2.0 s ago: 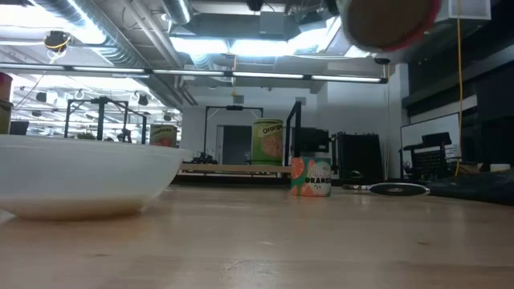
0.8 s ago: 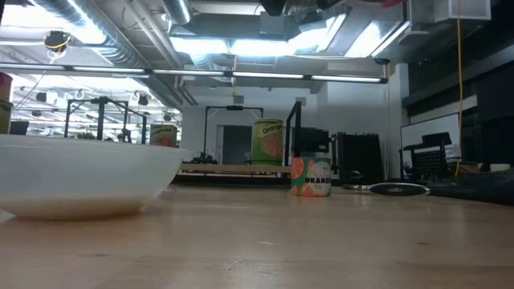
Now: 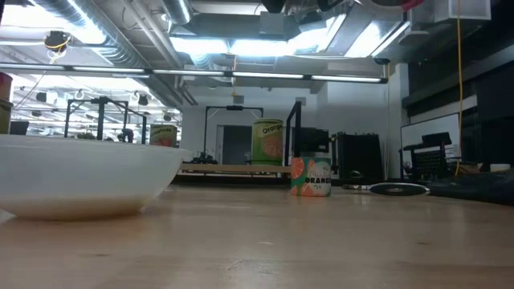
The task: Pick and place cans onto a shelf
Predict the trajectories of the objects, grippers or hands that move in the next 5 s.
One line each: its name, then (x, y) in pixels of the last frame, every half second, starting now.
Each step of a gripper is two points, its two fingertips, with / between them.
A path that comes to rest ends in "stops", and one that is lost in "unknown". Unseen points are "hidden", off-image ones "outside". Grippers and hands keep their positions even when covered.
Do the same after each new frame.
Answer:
pink mixed fruit can: (389, 0) (373, 36) (374, 150) (370, 163) (369, 166) stops
robot's left gripper: outside outside (314, 1)/outside (313, 2)/outside outside outside (414, 2)/outside (368, 104)/(371, 103) (364, 107)/(368, 106) (364, 107)/(368, 106) (374, 131)/(377, 131)
robot's right gripper: outside outside (394, 121)/(391, 121) (398, 128)/(387, 129) (401, 95)/(386, 99) (422, 34)/(408, 40) (442, 113)/(430, 115) (441, 121)/(429, 124) stops

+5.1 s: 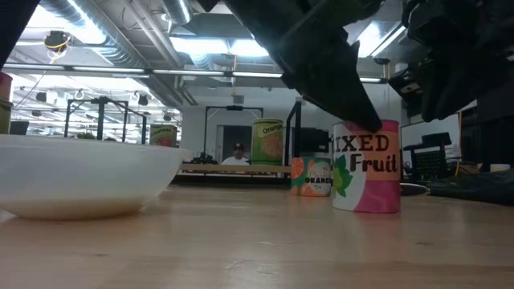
pink mixed fruit can: (366, 166) (317, 115) (268, 65) (192, 44) (150, 89) (141, 127) (138, 134) (135, 140) stops
robot's left gripper: (372, 131)/(376, 132) (367, 120)/(368, 120) (295, 42)/(295, 41) (194, 1)/(194, 1) (157, 76)/(157, 76) (152, 113)/(153, 114) (147, 123)/(148, 123) (146, 123)/(148, 123) (151, 116)/(154, 117) (177, 52)/(180, 47) (119, 23)/(122, 9)
robot's right gripper: (439, 120)/(427, 123) (439, 120)/(427, 122) (435, 117)/(424, 120) (432, 115)/(420, 118) (429, 112)/(418, 115) (423, 110)/(412, 112) stops

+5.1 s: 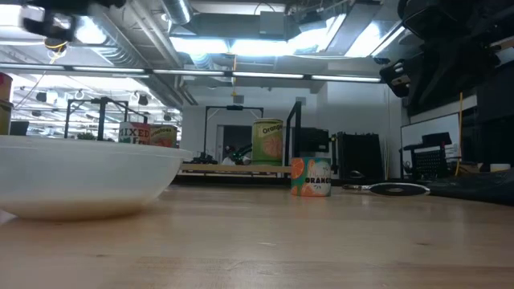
short flat orange-pink can: (0, 86) (0, 86) (0, 86) (0, 86) (0, 86) (0, 86) (0, 86) (0, 86) (0, 86) (1, 86) (39, 67)
robot's left gripper: (89, 13)/outside outside outside outside outside outside outside outside outside outside outside

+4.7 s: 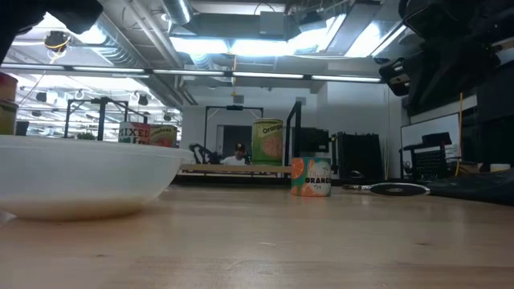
short flat orange-pink can: (2, 87) (63, 55) (123, 22) (174, 55) (184, 94) (182, 132) (180, 143) (179, 148) (177, 149) (183, 150) (182, 151)
robot's left gripper: outside outside outside (189, 43)/(189, 43) (190, 88)/(190, 88) (187, 130)/(187, 130) (190, 146)/(190, 146) (190, 146)/(190, 146) (190, 146)/(191, 146) (197, 146)/(198, 146) (196, 147)/(196, 147)

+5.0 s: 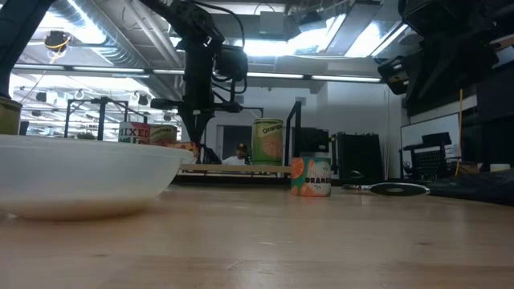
robot's left gripper: (196, 147)/(196, 147) (193, 146)/(197, 146) (192, 146)/(197, 146) (196, 147)/(201, 147) (189, 146)/(193, 146) (187, 144)/(190, 145) (169, 140)/(169, 141) (172, 143)/(170, 144) (176, 149)/(174, 150) (179, 150)/(178, 151) (186, 151)/(186, 152)

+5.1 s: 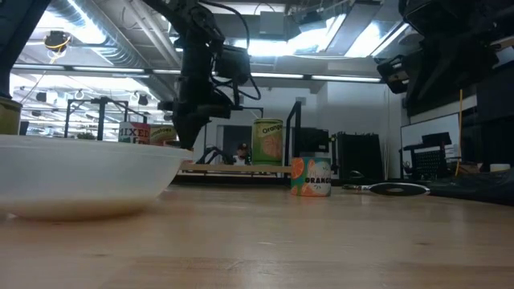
robot's left gripper: (187, 152)/(187, 152) (194, 153)/(195, 153) (197, 152)/(199, 152) (194, 152)/(200, 152) (199, 136)/(206, 135) (202, 69)/(207, 64) (115, 3)/outside (26, 18)/(23, 11) outside outside outside

